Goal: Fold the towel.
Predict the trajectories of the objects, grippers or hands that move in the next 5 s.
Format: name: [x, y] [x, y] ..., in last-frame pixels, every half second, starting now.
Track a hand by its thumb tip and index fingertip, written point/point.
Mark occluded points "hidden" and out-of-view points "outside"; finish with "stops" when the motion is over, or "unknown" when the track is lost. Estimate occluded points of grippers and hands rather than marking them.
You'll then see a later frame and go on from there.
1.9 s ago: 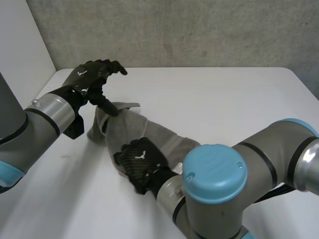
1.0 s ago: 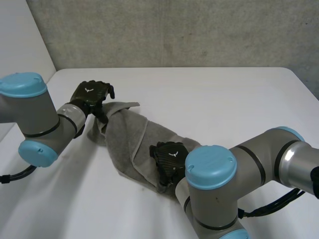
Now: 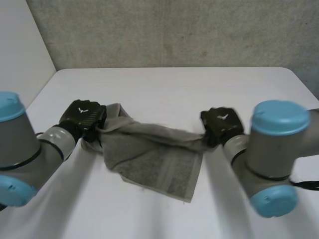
gray towel: [151, 150] [162, 134] [173, 119] [175, 76] [171, 87] [169, 116] stops
left robot hand: [96, 138]/[102, 127] [93, 110]/[99, 99] [90, 82]/[96, 70] [76, 46]/[83, 35] [79, 97]/[87, 84] [94, 156]/[111, 130] [99, 165]/[120, 133] [102, 165]/[119, 136] [105, 165]/[118, 139] [105, 156]/[114, 138] [92, 135]/[99, 124]
right robot hand: [209, 145]/[205, 132] [229, 102]/[223, 90] [248, 59]/[241, 47] [262, 37]/[255, 23] [258, 103]/[251, 89] [254, 148]/[245, 134] [255, 151]/[245, 136] [254, 151]/[244, 136] [254, 152]/[244, 136] [254, 152]/[244, 136] [268, 139]/[258, 124]

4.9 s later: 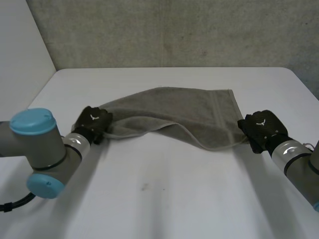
gray towel: [168, 116] [175, 119] [182, 132] [189, 73] [181, 80] [178, 124] [184, 137] [186, 134] [185, 134] [185, 135] [206, 137]
left robot hand: [100, 141]/[108, 131] [57, 111]/[65, 98] [76, 101]/[82, 91] outside [90, 116]/[96, 109] [73, 126]/[79, 120] [72, 128]/[78, 122] [100, 111]/[104, 102] [107, 115]/[118, 83] [102, 136]/[116, 89] [102, 143]/[115, 94]
right robot hand: [256, 150]/[245, 135] [318, 93]/[310, 81] [296, 95]/[286, 84] outside [262, 124]/[250, 111] [290, 127]/[280, 115] [305, 127]/[295, 117] [274, 117]/[266, 107] [272, 103]/[265, 73] [274, 150]/[262, 112] outside

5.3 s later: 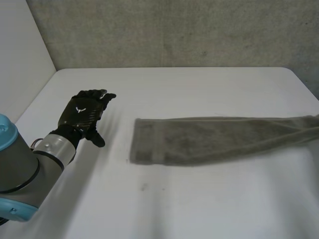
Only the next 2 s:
gray towel: [222, 138] [203, 140] [182, 141] stops
right robot hand: outside [218, 111]/[204, 95] [161, 159]/[145, 137] [232, 155]/[217, 131] [227, 130]/[215, 114]

